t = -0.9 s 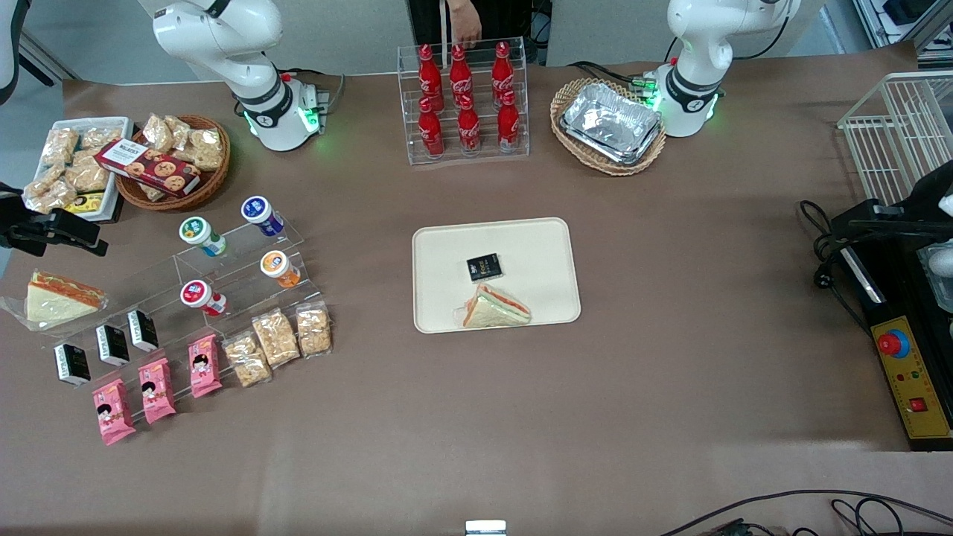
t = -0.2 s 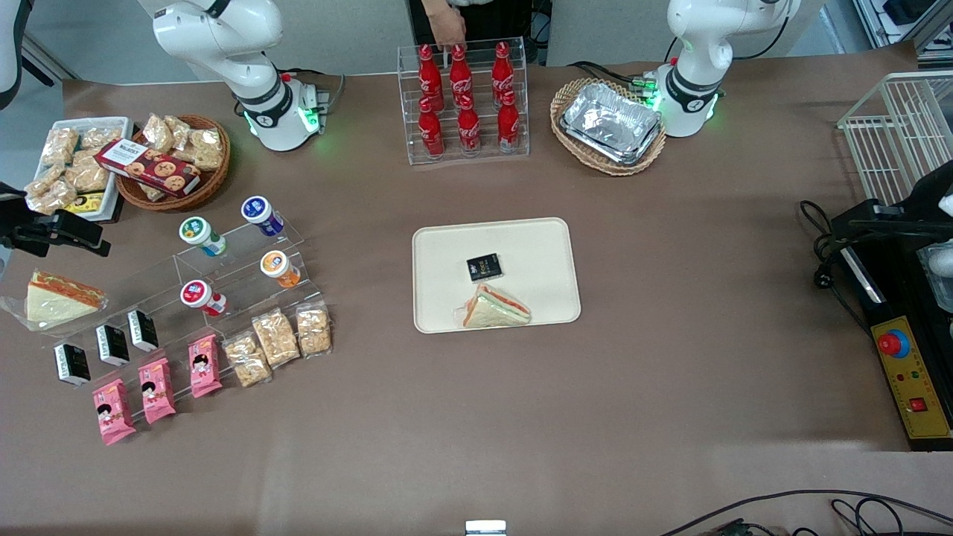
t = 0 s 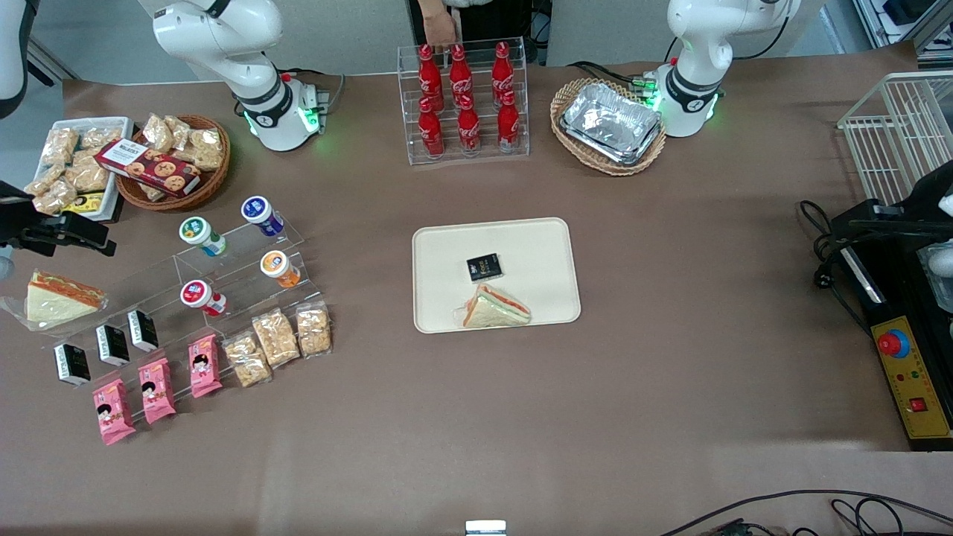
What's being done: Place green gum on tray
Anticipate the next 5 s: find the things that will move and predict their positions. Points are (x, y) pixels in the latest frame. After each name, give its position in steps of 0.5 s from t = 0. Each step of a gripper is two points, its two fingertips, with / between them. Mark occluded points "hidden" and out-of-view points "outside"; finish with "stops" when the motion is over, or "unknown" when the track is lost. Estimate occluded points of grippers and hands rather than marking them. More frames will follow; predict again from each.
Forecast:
green gum bottle: (203, 235) (203, 235) (203, 235) (203, 235) (203, 235) (203, 235) (203, 235) (197, 233) (177, 223) (190, 208) (289, 191)
gripper: (59, 250)/(114, 250) (85, 234)/(135, 232) (128, 231)/(173, 229) (158, 235)/(200, 233) (173, 233)/(213, 231) (178, 232)/(218, 230) (182, 233)/(219, 231) (190, 234)/(215, 233) (178, 231)/(204, 229) (159, 201)/(189, 199) (275, 182)/(305, 184)

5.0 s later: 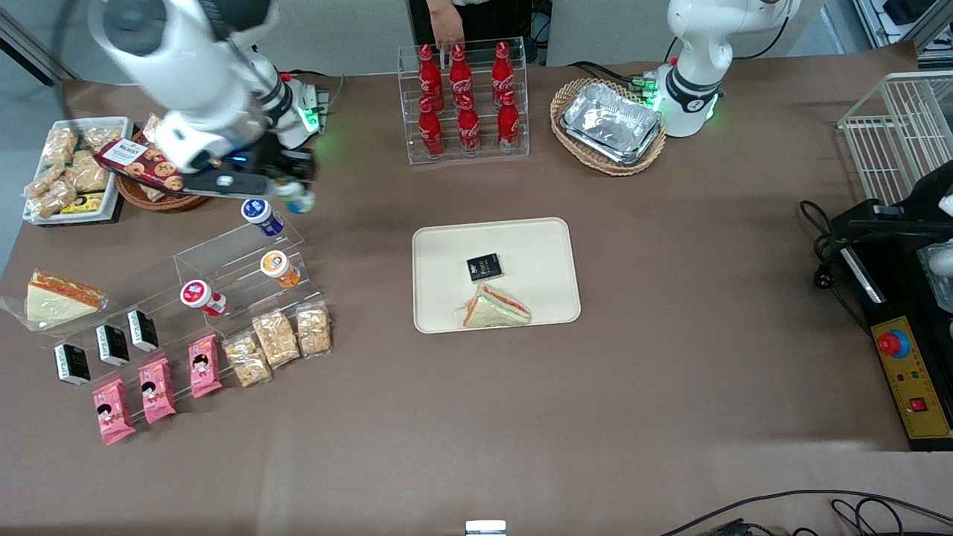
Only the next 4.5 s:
green gum bottle: (293, 191) (388, 231) hidden hidden (436, 249) stops
gripper: (278, 182)/(309, 184) (374, 224)/(401, 228) (415, 250)/(439, 254) (429, 243)/(452, 245) (426, 241)/(450, 244) (419, 239)/(456, 243) (403, 245)/(443, 247) (282, 261)/(330, 259) (128, 285)/(184, 273) (75, 262)/(130, 256)

